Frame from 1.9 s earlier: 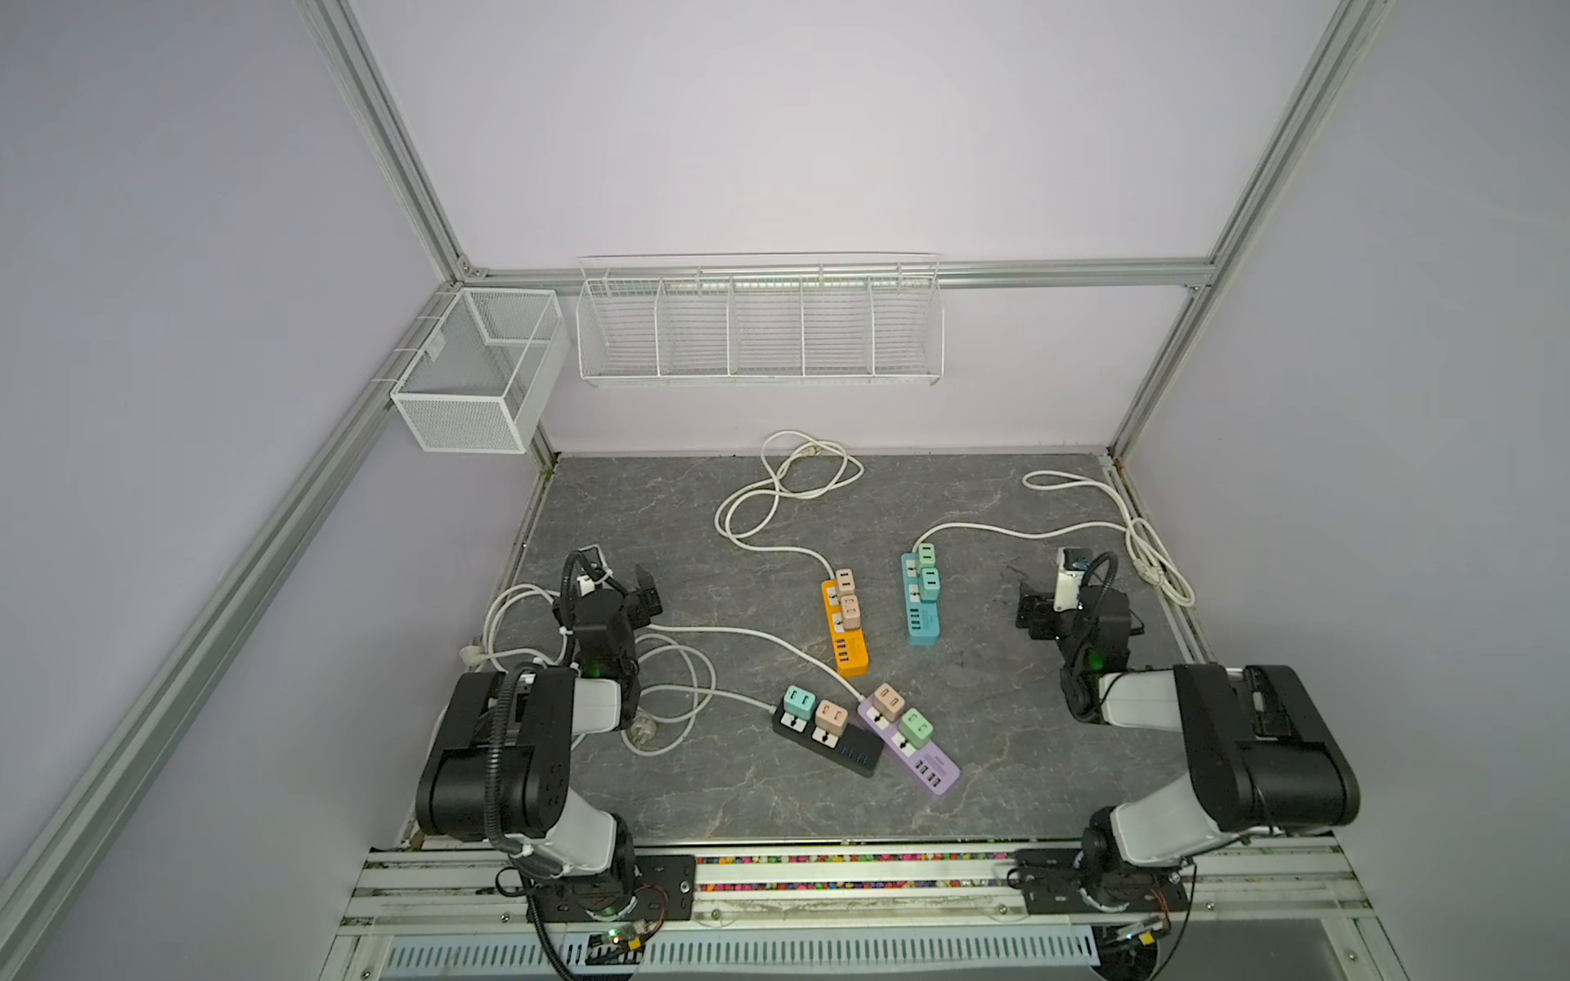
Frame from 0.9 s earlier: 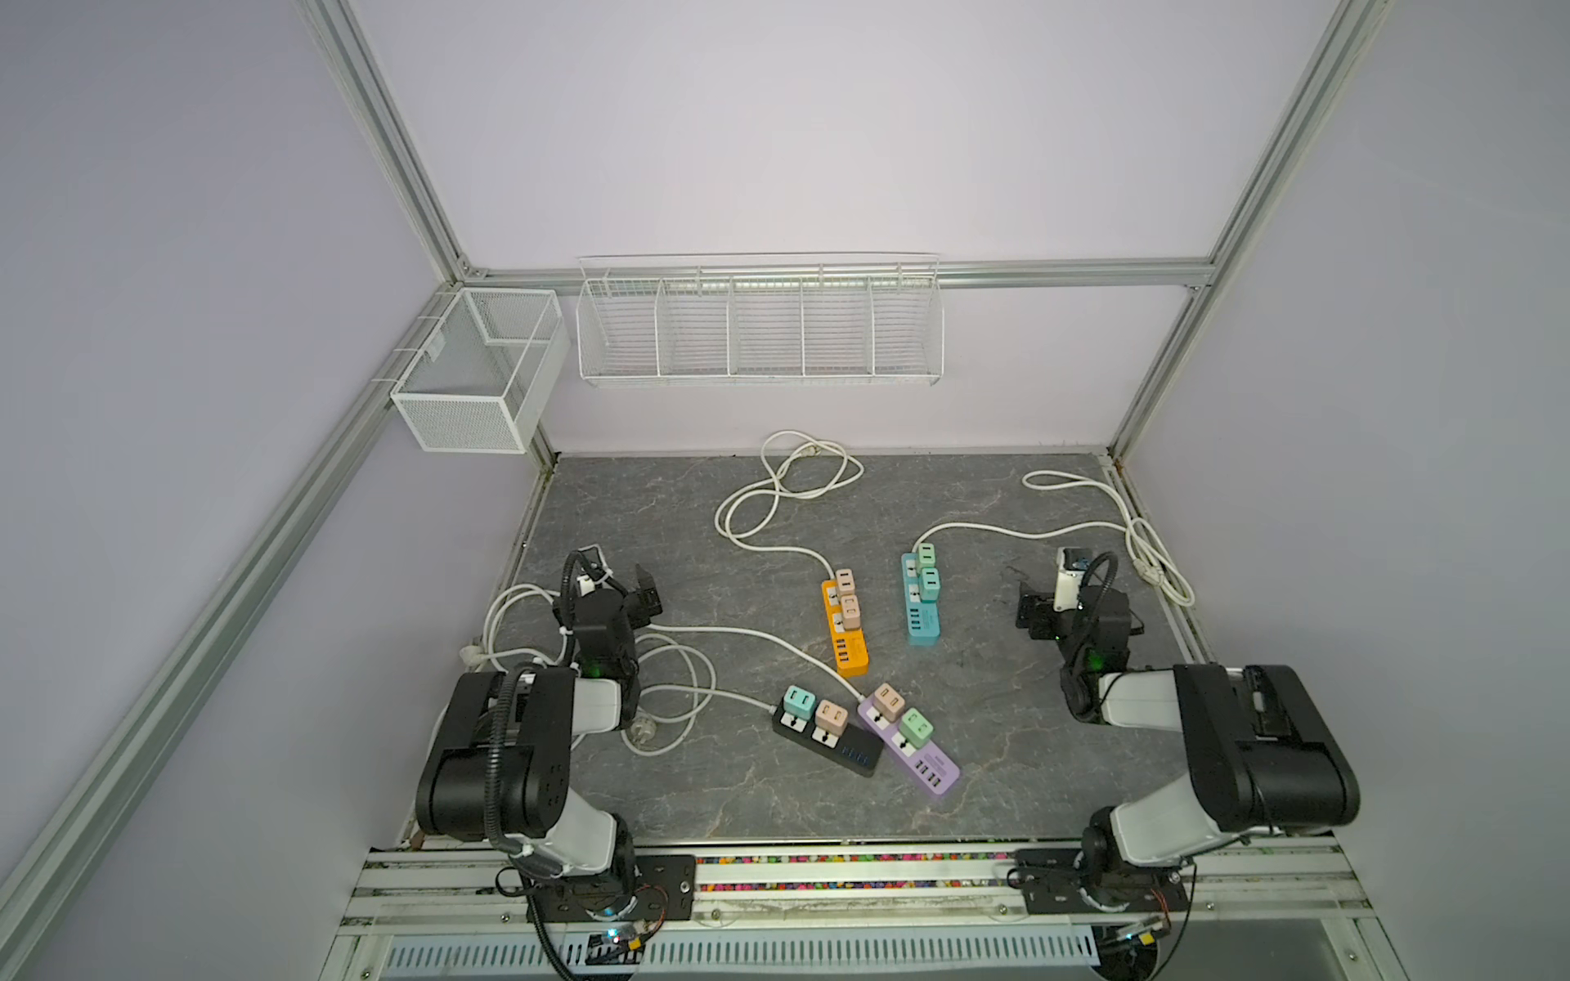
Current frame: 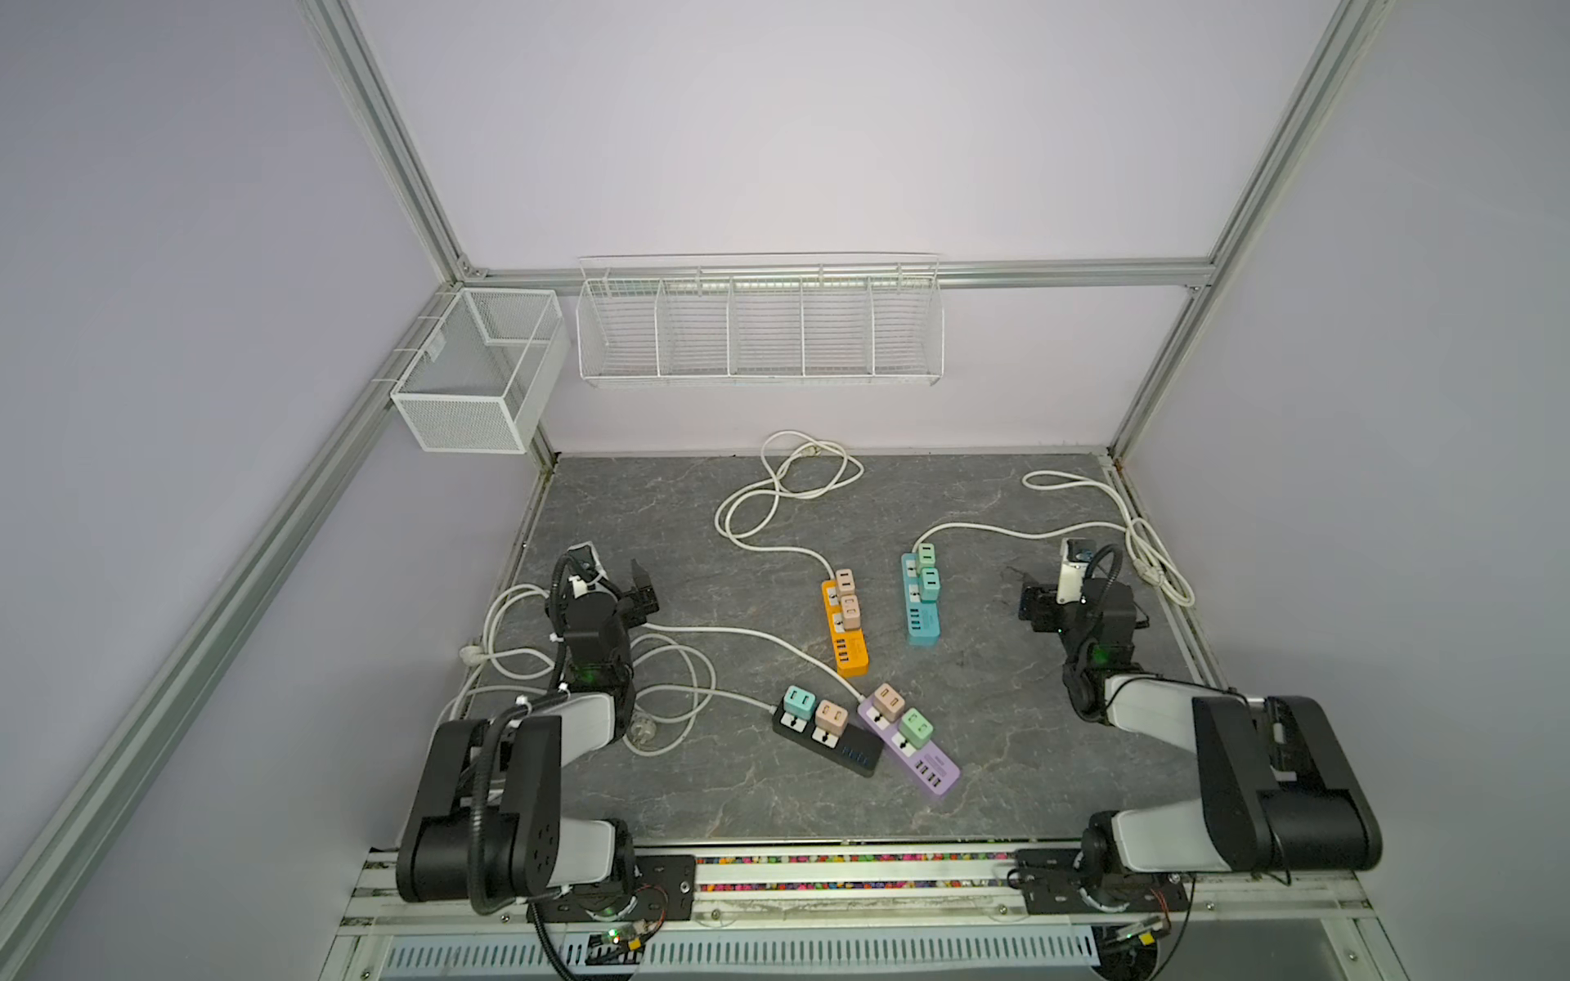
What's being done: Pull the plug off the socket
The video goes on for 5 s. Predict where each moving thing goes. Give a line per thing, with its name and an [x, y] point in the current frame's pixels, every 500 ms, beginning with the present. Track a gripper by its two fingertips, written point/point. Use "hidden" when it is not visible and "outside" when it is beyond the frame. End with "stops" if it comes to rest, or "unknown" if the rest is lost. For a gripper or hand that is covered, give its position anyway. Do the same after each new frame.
black power strip: [827, 733] [827, 733] [827, 733] [827, 733] [827, 733] [827, 733] [827, 733] [820, 724] [801, 688] [795, 672] [795, 672]
pink cube plug: [832, 716] [832, 716] [832, 716] [832, 716] [832, 716] [832, 716] [832, 716] [825, 706] [804, 667] [797, 650] [797, 650]
teal cube plug: [800, 701] [800, 701] [800, 701] [800, 701] [800, 701] [800, 701] [800, 701] [795, 689] [779, 646] [771, 630] [770, 630]
left gripper: [604, 567]/[635, 559] [592, 561]/[618, 548] [610, 561]/[635, 553] [672, 589]/[691, 602] [727, 651]/[736, 677] [758, 701]/[758, 732] [765, 705]/[762, 733] [770, 676]/[763, 702] [754, 627]/[747, 654] [739, 617]/[736, 643] [738, 625]/[735, 652]
right gripper: [1025, 574]/[1050, 581] [1041, 578]/[1056, 558] [1011, 591]/[1016, 563] [953, 632]/[949, 603] [917, 683]/[904, 656] [898, 717]/[881, 691] [895, 721]/[878, 694] [893, 719]/[876, 692] [883, 710]/[866, 685] [862, 701]/[843, 675] [836, 692]/[816, 665]

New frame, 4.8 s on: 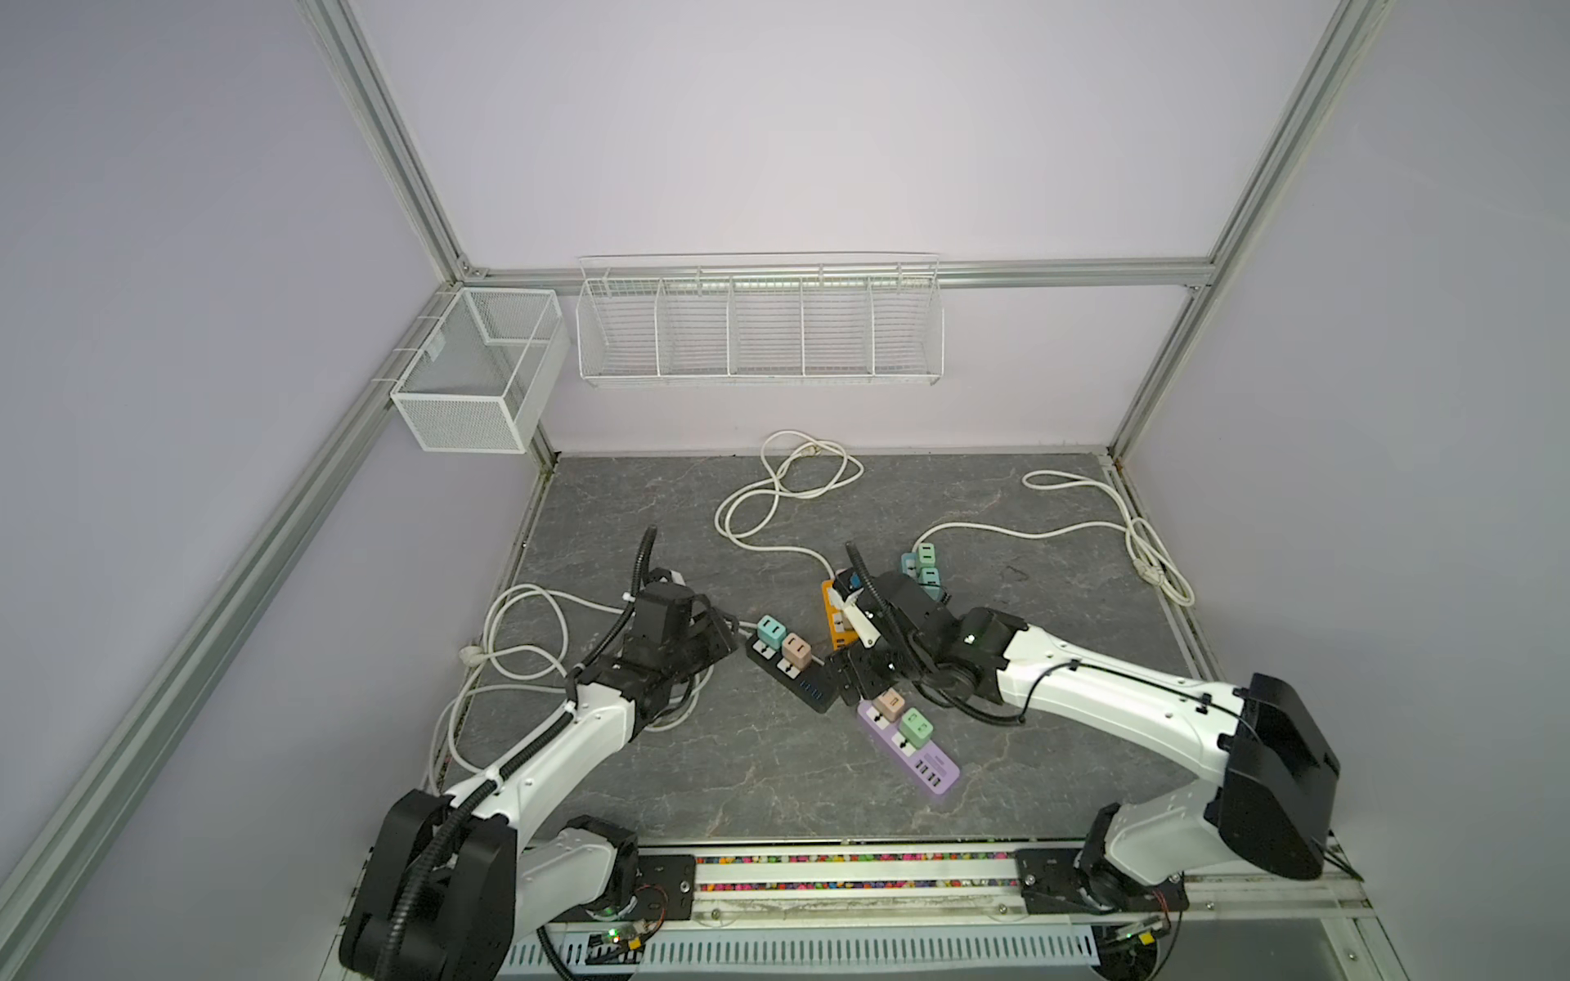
left gripper: [734, 618]/[731, 645] [746, 640]/[743, 667] [756, 652]/[751, 679] [761, 655]/[753, 682] stops
right gripper: [846, 697]/[827, 670] [815, 684]/[795, 657] [800, 679]/[780, 655] [792, 679]/[773, 655] [792, 679]/[776, 657] [783, 682]/[787, 657] stops

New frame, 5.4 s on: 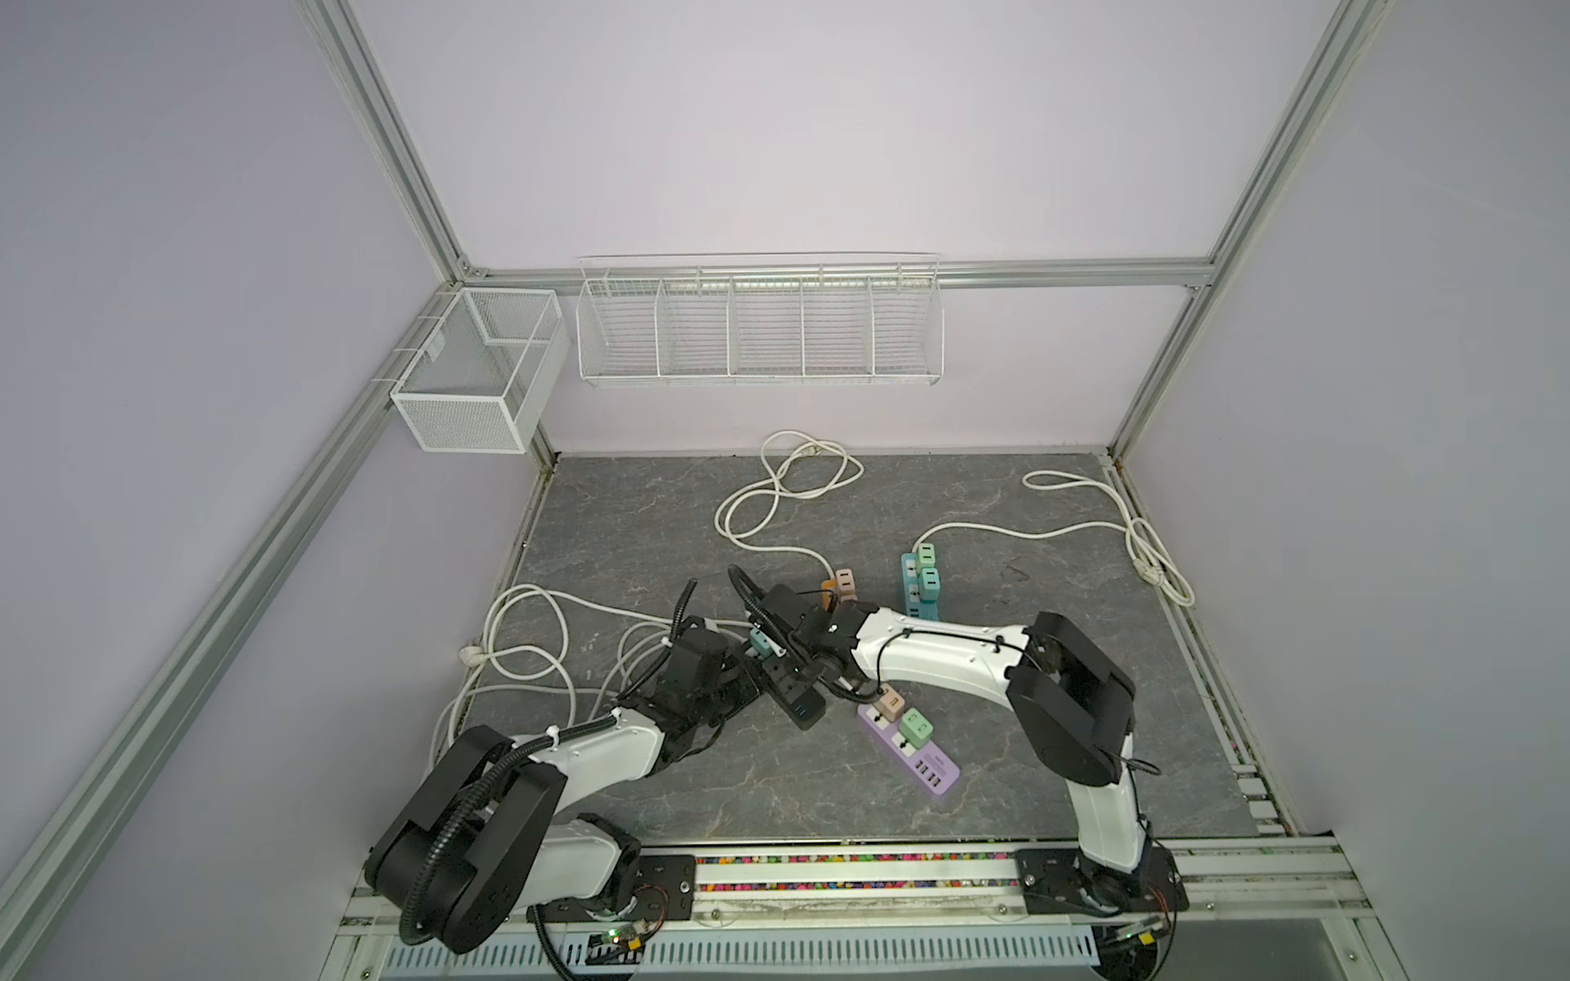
left gripper: [768, 660]/[761, 687] [768, 660]/[761, 687] [768, 660]/[761, 687] [765, 660]/[761, 687] [751, 667]/[746, 697] [726, 672]/[726, 701] stops
right gripper: [782, 677]/[797, 657] [785, 677]/[800, 657] [788, 677]/[802, 657] [792, 672]/[807, 652] [807, 674]/[822, 655] [782, 701]/[797, 682] [753, 719]/[768, 699] [743, 726]/[758, 706] [738, 728]/[755, 705] [740, 728]/[754, 700] [754, 721]/[759, 690]

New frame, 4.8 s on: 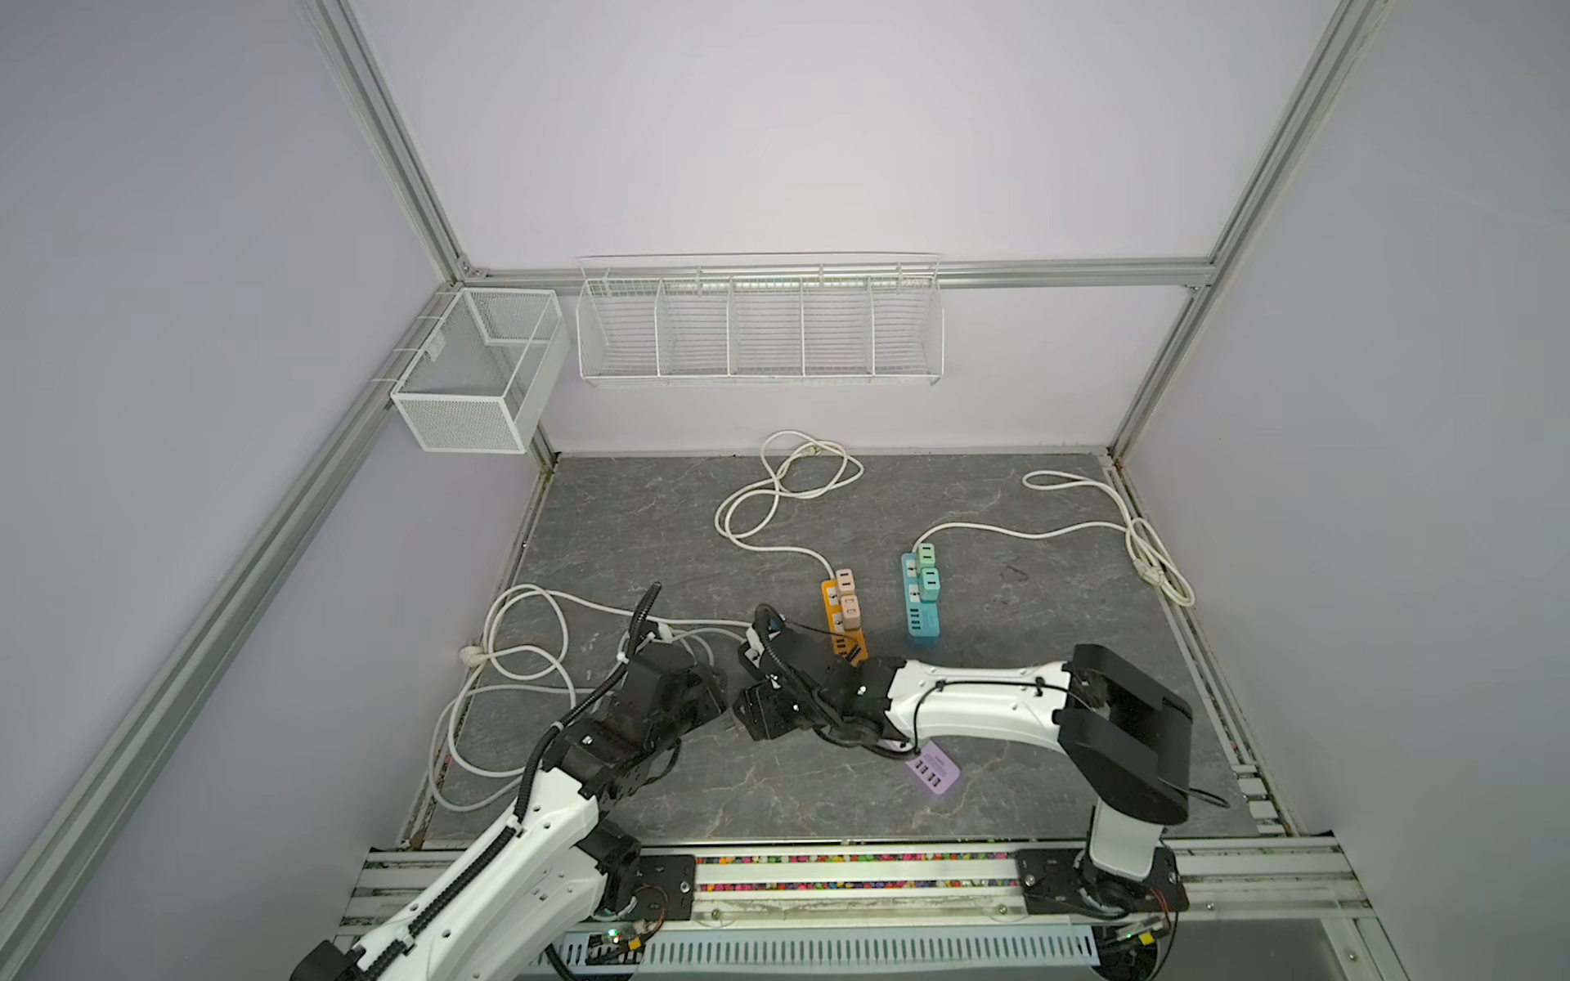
left gripper: [721, 677]/[721, 706] [721, 660]/[726, 689] [732, 646]/[736, 676] [738, 642]/[740, 671] stops
right gripper: [743, 728]/[756, 697] [770, 709]/[763, 679] [764, 674]/[759, 645] [757, 661]/[766, 632] stops

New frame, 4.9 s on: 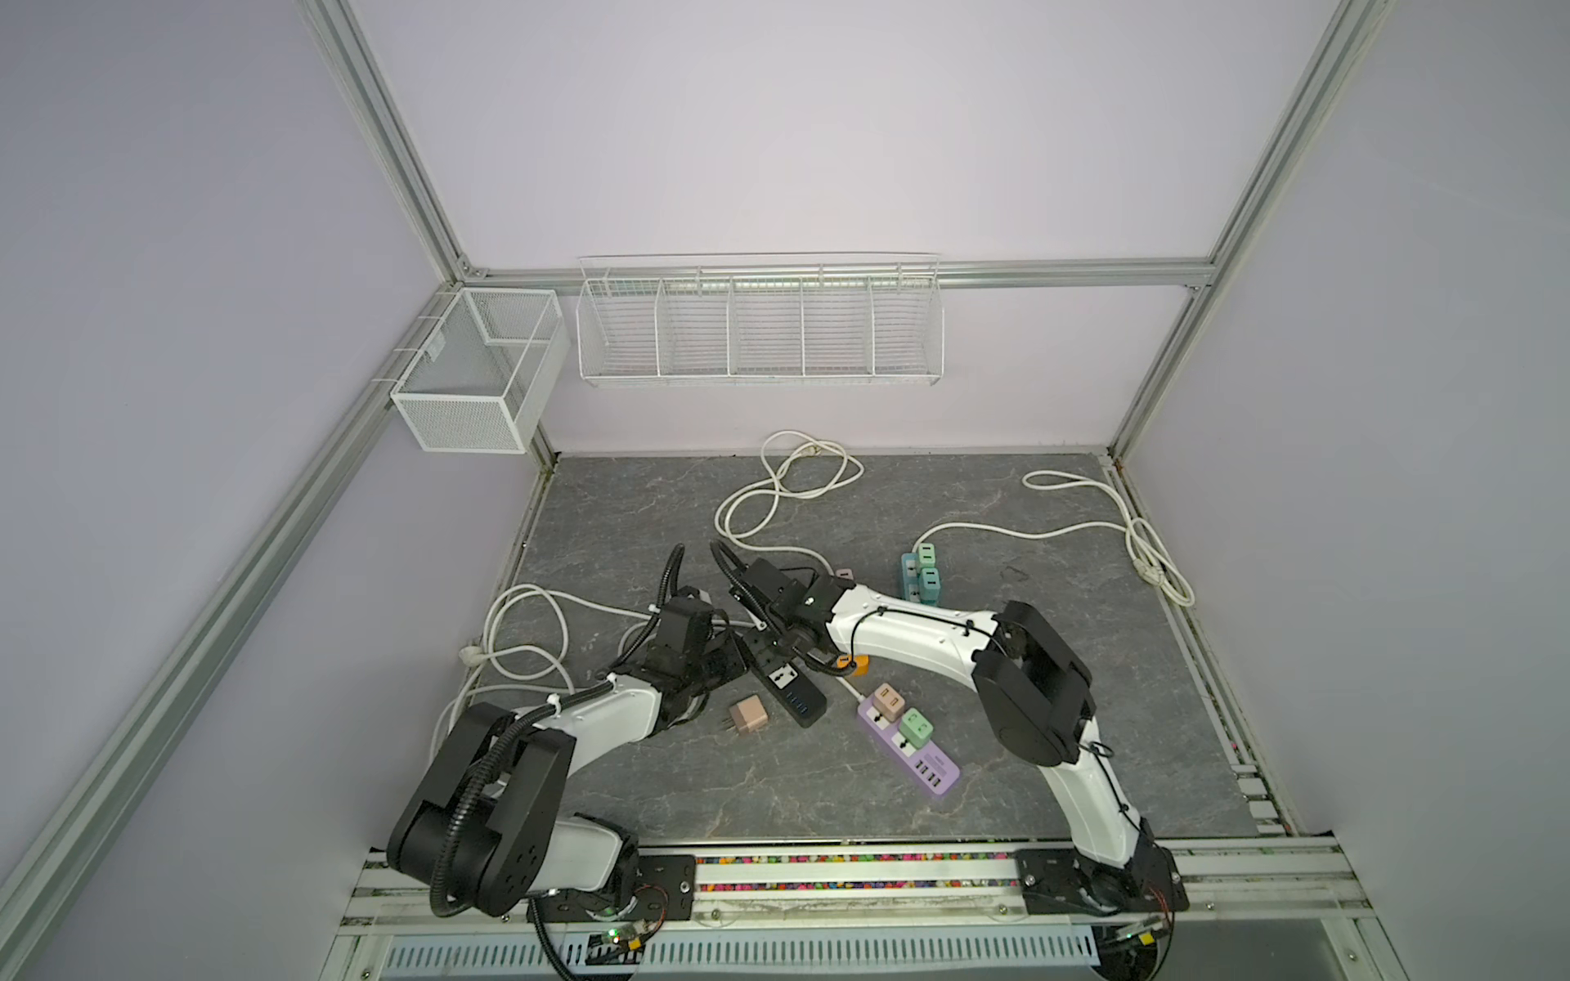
left gripper: [746, 640]/[748, 667] [746, 640]/[748, 667] [746, 640]/[748, 667] [746, 640]/[748, 667] [743, 642]/[746, 671] [740, 654]/[742, 684] [738, 679]/[740, 710] [734, 696]/[737, 728] stops
right gripper: [753, 650]/[773, 630] [753, 650]/[773, 630] [753, 650]/[773, 630] [758, 647]/[777, 627] [783, 657]/[802, 637] [806, 687]/[826, 667] [799, 730]/[819, 710] [783, 753]/[803, 733] [775, 756]/[794, 737] stops

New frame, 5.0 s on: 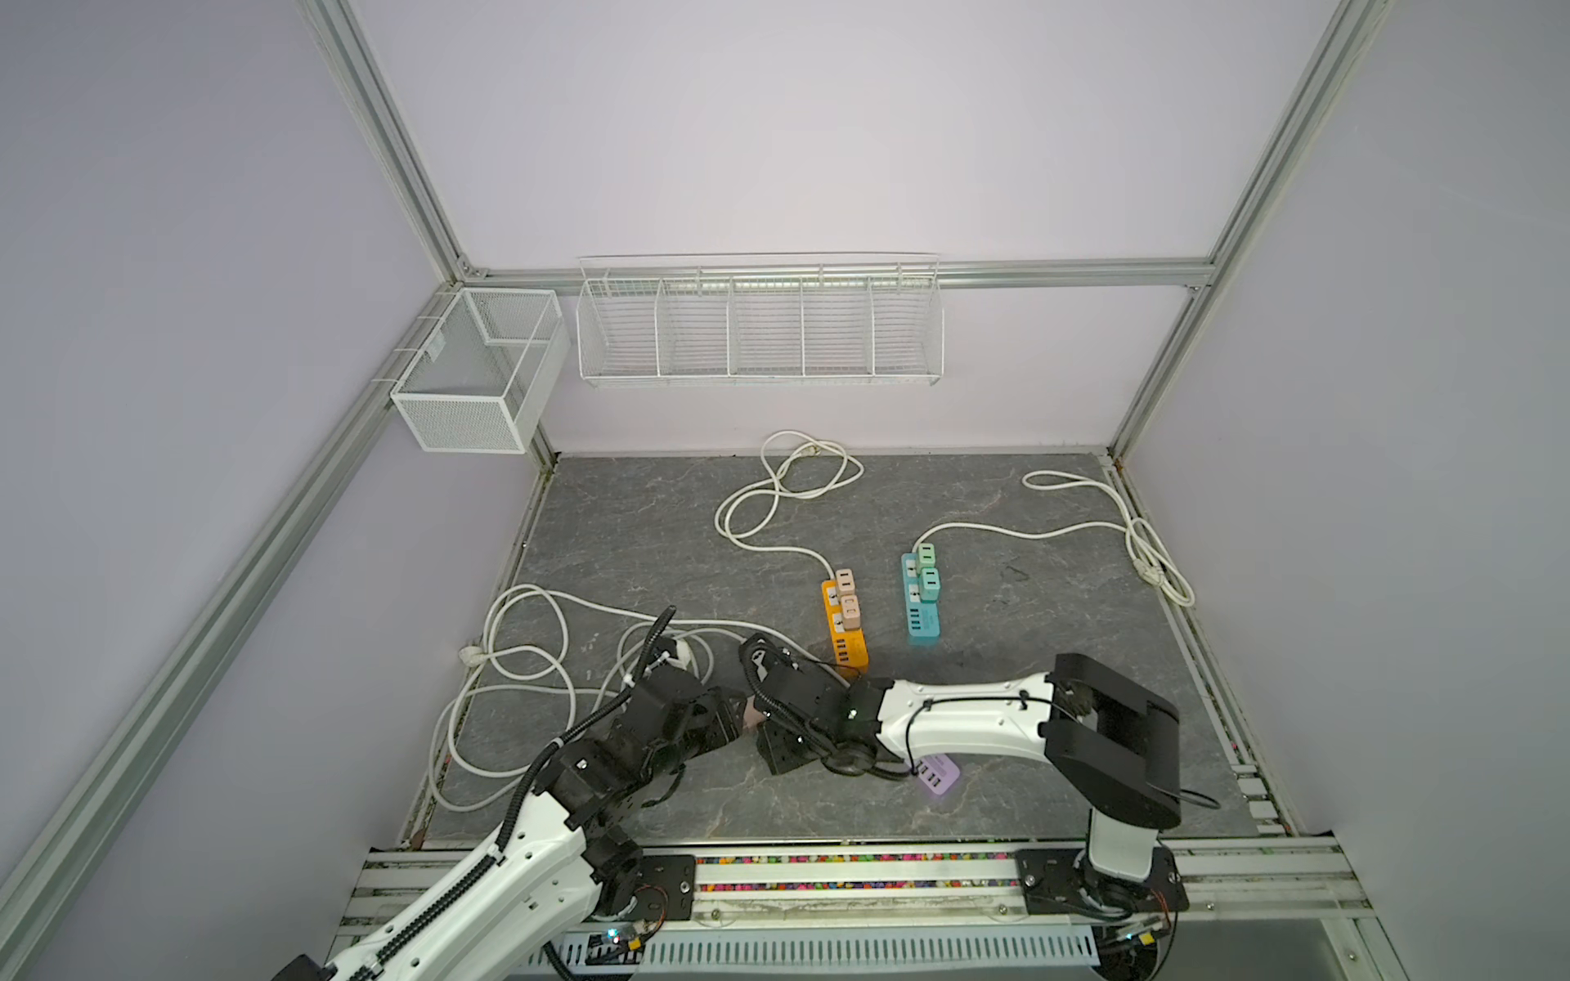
orange power strip with plugs: [844, 628] [844, 628] [844, 628] [844, 628] [844, 628] [844, 628] [844, 628] [849, 631] [859, 637] [868, 640] [874, 644]
left gripper: [736, 699]/[738, 731] [736, 692]/[738, 723] [752, 667]/[755, 699] [792, 633]/[795, 667] [812, 613]/[815, 645] [813, 605]/[817, 635] [815, 598]/[817, 625] [822, 601]/[826, 628] [832, 607]/[839, 634] [842, 613]/[850, 640] [850, 620]/[859, 647]
right gripper: [763, 758]/[790, 733] [770, 760]/[795, 733] [810, 725]/[828, 697] [852, 687]/[863, 662] [852, 652]/[870, 636] [837, 631]/[865, 622] [829, 623]/[859, 616] [834, 627]/[863, 618] [844, 634]/[872, 622] [853, 639]/[880, 626] [859, 644]/[886, 630]

